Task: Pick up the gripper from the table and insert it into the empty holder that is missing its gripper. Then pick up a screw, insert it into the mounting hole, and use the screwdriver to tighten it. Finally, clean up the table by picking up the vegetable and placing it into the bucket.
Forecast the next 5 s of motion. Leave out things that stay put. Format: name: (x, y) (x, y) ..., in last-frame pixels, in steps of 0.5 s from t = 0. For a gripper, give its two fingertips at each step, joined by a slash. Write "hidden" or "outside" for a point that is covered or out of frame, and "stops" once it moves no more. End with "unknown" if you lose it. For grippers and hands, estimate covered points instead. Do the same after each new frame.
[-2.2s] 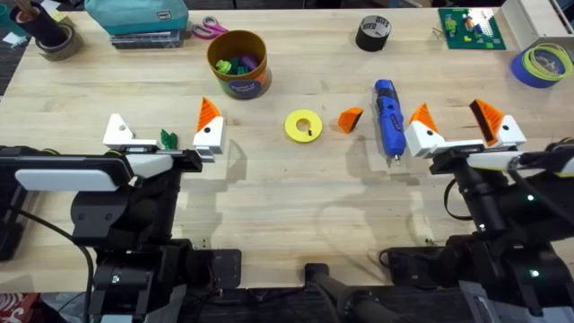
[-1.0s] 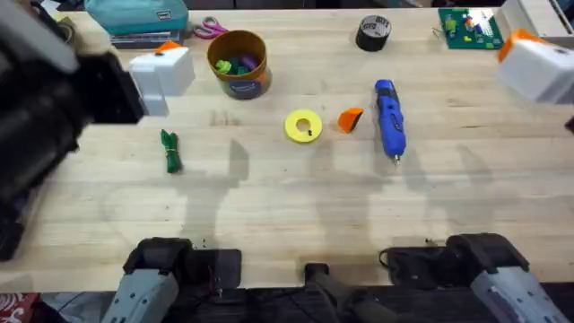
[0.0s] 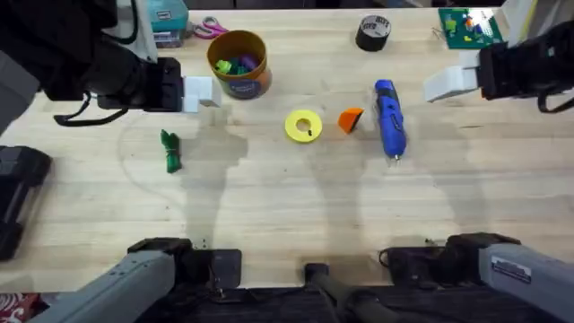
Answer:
left gripper: (115, 97)/(213, 95) (113, 134)/(196, 119) (118, 162)/(186, 139) (141, 160)/(192, 147) (160, 151)/(181, 150) (147, 140)/(168, 141) (115, 120)/(143, 118) (85, 126)/(144, 106) (52, 125)/(162, 85) (57, 50)/(181, 33) (98, 4)/(223, 5)

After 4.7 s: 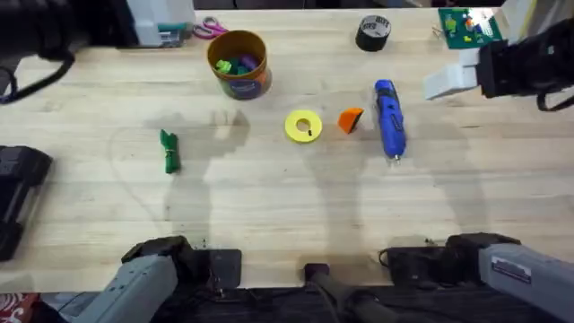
left gripper: (63, 11)/(191, 7) (121, 0)/(244, 4) (129, 3)/(241, 15) (140, 24)/(244, 47) (162, 70)/(257, 102) (184, 95)/(270, 132) (206, 108)/(281, 153) (224, 122)/(290, 173) (234, 128)/(293, 189) (239, 132)/(295, 196) (239, 132)/(295, 196)

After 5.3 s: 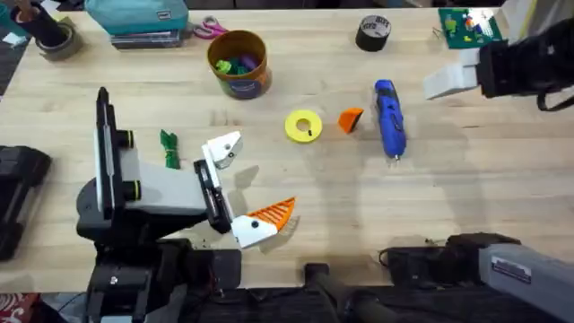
orange ribbed gripper finger: (350, 119) (350, 119) (350, 119) (350, 119) (350, 119) (350, 119) (350, 119) (350, 119) (358, 103) (371, 53) (333, 24)
right gripper: (434, 92)/(484, 92) (433, 90)/(484, 91) (399, 96)/(445, 96) (375, 105)/(415, 105) (355, 115)/(388, 115) (335, 124)/(361, 125) (340, 123)/(356, 125) (343, 123)/(352, 126) (354, 104)/(361, 108) (365, 51)/(371, 59) (333, 22)/(337, 32)

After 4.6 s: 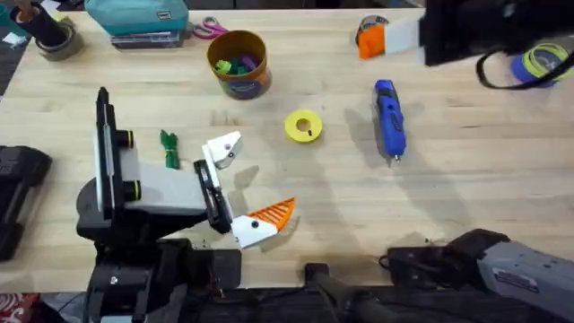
orange ribbed gripper finger: (373, 42) (323, 19) (334, 16) (317, 74) (311, 99) (300, 118) (290, 133) (279, 148) (272, 154) (268, 153) (264, 153)
right gripper: (368, 39)/(373, 48) (324, 18)/(328, 29) (339, 18)/(337, 34) (321, 72)/(320, 87) (315, 95)/(317, 111) (305, 113)/(308, 127) (294, 128)/(298, 142) (284, 143)/(287, 157) (277, 149)/(281, 162) (274, 148)/(277, 162) (270, 147)/(273, 162)

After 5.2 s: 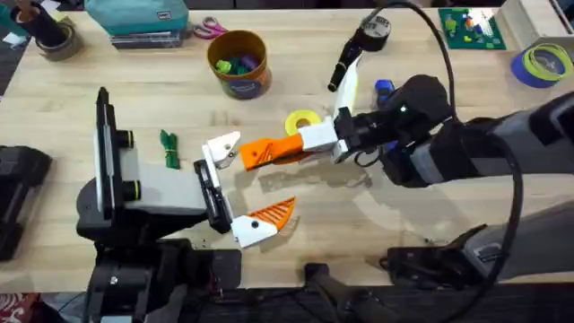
orange ribbed gripper finger: (263, 153) (258, 154) (257, 154) (257, 153) (256, 152) (254, 151) (253, 150) (243, 149) stops
right gripper: (268, 147)/(272, 162) (264, 148)/(268, 164) (264, 148)/(267, 164) (264, 147)/(267, 164) (262, 146)/(265, 163) (259, 145)/(263, 162) (257, 144)/(261, 161) (248, 142)/(252, 160) (242, 140)/(247, 158) stops

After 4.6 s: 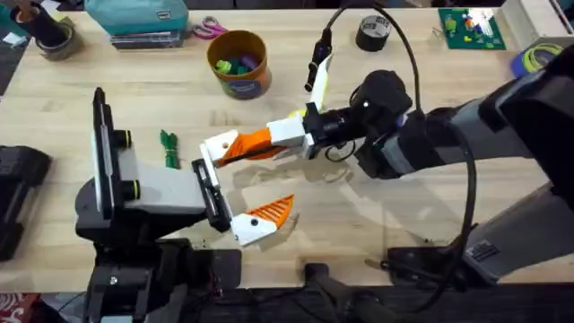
left gripper: (237, 130)/(294, 194) (237, 130)/(294, 194) (238, 130)/(294, 195) (238, 130)/(294, 195) (251, 137)/(294, 195) (272, 146)/(294, 196) stops
right gripper: (242, 140)/(247, 158) (243, 140)/(247, 158) (243, 139)/(247, 157) (243, 139)/(248, 157) (242, 138)/(248, 157) (240, 134)/(248, 157) (256, 124)/(268, 148) (298, 106)/(316, 127) (341, 88)/(364, 105) (368, 119)/(405, 128) (370, 135)/(411, 142)

